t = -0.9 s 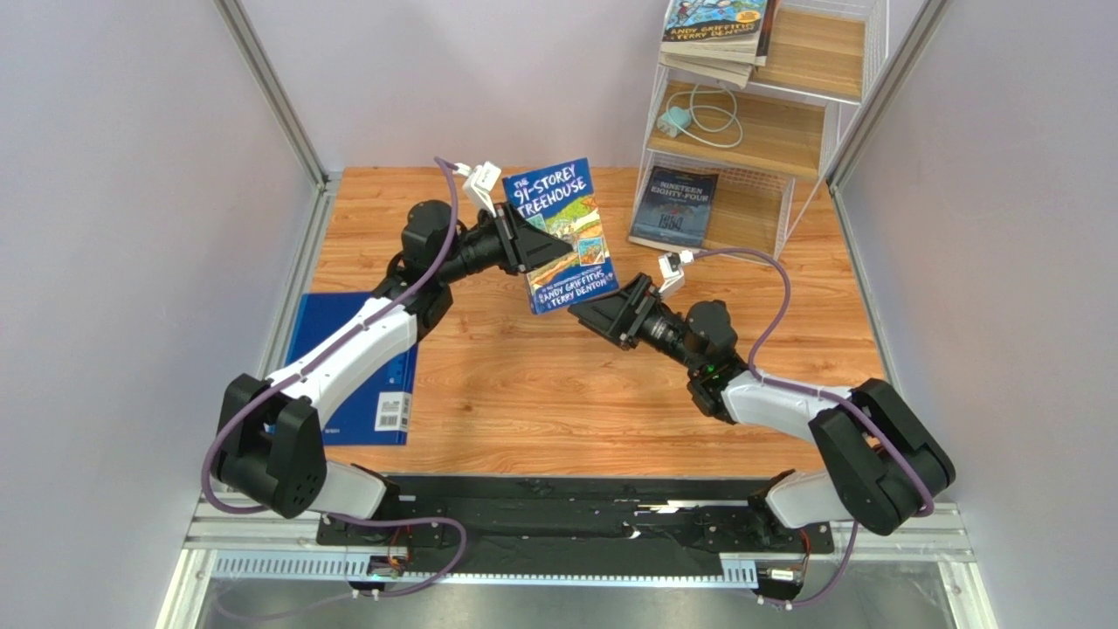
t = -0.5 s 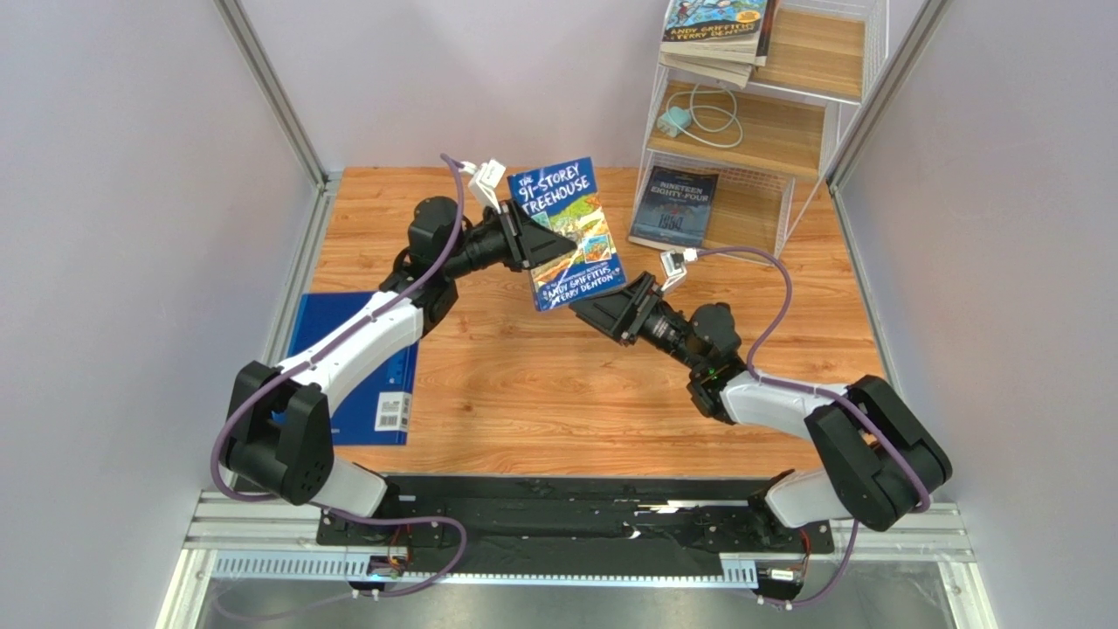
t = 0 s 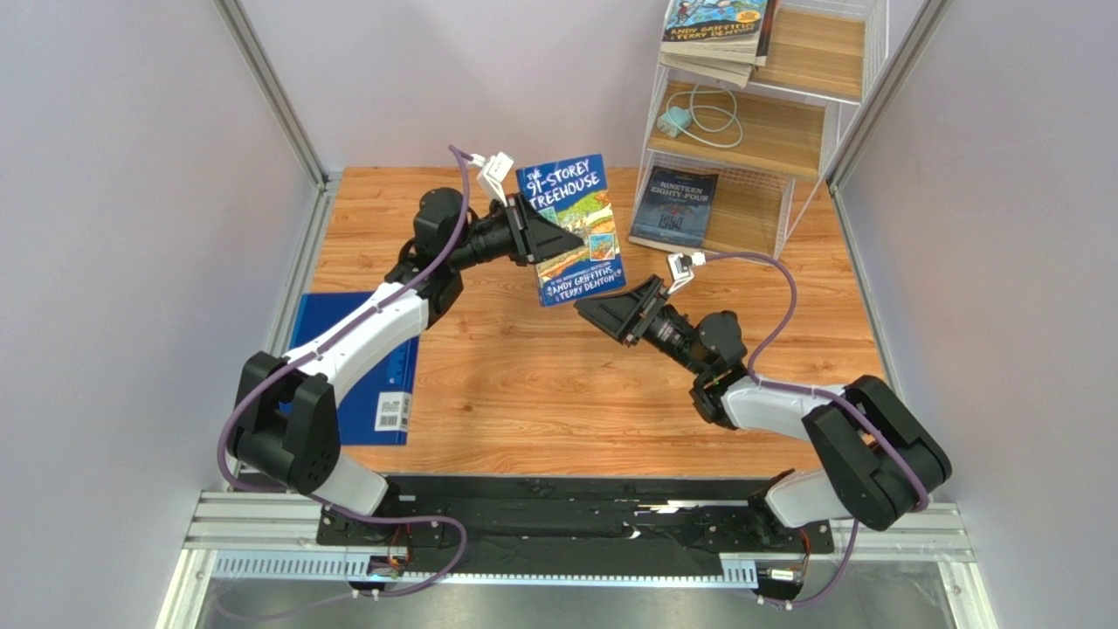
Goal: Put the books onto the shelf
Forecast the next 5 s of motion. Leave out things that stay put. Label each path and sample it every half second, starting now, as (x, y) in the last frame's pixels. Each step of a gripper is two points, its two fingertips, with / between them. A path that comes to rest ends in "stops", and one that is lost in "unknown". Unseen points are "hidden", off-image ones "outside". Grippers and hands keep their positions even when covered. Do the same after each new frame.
blue Treehouse book: (571, 231) (570, 231) (596, 244) (633, 262) (675, 255) (686, 230) (679, 206) stops
robot's left gripper: (577, 240)/(582, 239) (577, 241)/(581, 241) (585, 252)/(589, 251) (534, 262)/(567, 264) (511, 296)/(546, 300) (502, 297)/(539, 302) (495, 307)/(533, 312) (489, 309)/(526, 315) (482, 307)/(520, 314) (478, 310)/(517, 318) (476, 314)/(515, 322)
robot's right gripper: (575, 301)/(579, 308) (571, 288)/(574, 295) (584, 295)/(586, 298) (628, 302)/(630, 305) (666, 295)/(669, 299) (674, 257)/(677, 262) (676, 238)/(679, 243) (672, 226)/(674, 231) (666, 221)/(668, 226) stops

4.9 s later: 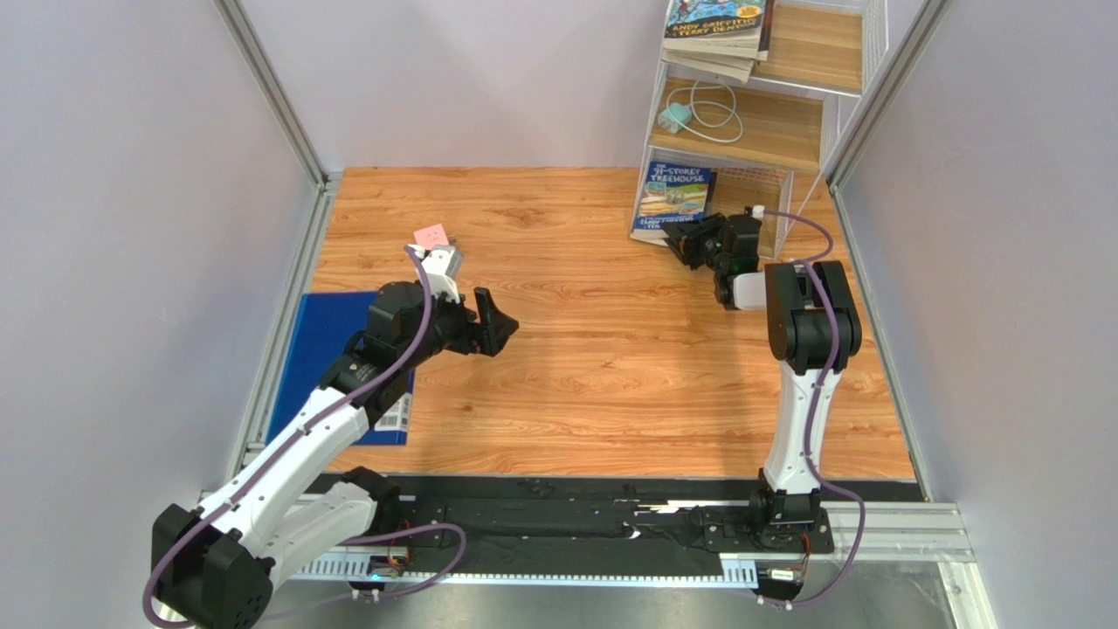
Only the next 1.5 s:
robot's right gripper: (664, 226)/(665, 232) (659, 219)/(662, 231) (645, 217)/(655, 250) (656, 260)/(676, 290)

